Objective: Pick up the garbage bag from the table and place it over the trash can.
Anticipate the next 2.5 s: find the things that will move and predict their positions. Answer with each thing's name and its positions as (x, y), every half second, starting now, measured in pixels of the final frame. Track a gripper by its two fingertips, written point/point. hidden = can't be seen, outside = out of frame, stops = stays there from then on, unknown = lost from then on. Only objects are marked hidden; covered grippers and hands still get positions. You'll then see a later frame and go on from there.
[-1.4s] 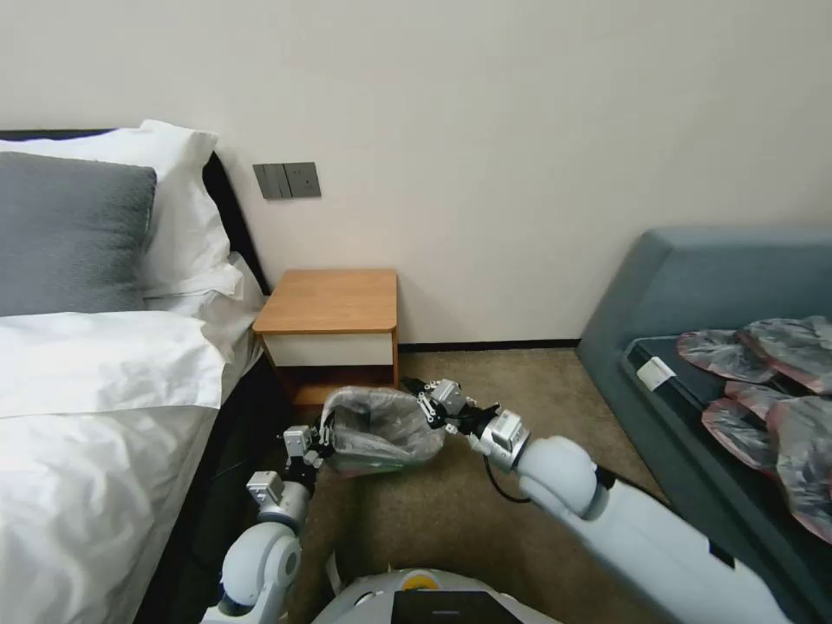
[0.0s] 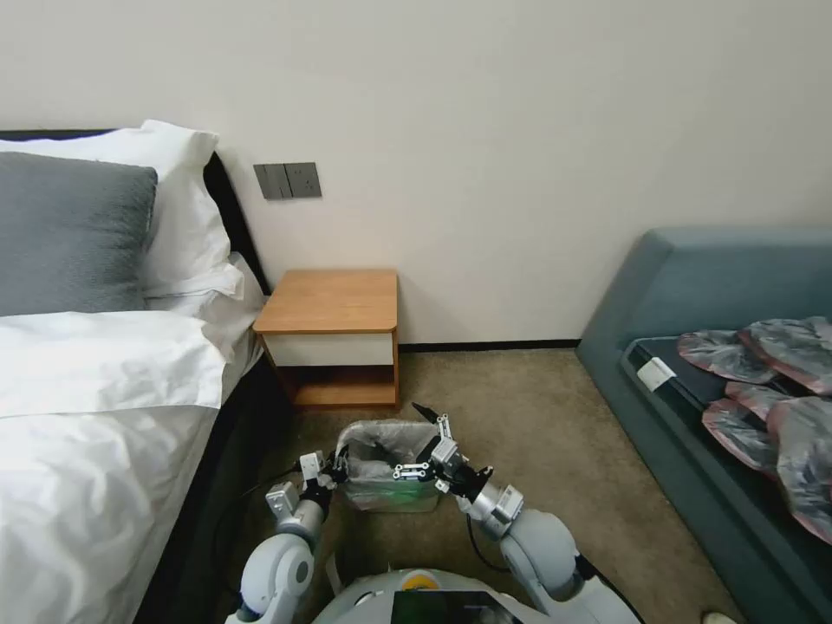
left gripper: (342, 447)/(347, 445) (323, 444)/(350, 443) (301, 430)/(344, 434) (290, 417)/(336, 418) (283, 415)/(330, 413) (283, 415)/(330, 413)
right gripper: (374, 441)/(412, 403) (371, 440)/(409, 402) (396, 432)/(436, 407) (441, 417)/(485, 412) (449, 413)/(494, 409) (449, 413)/(493, 408)

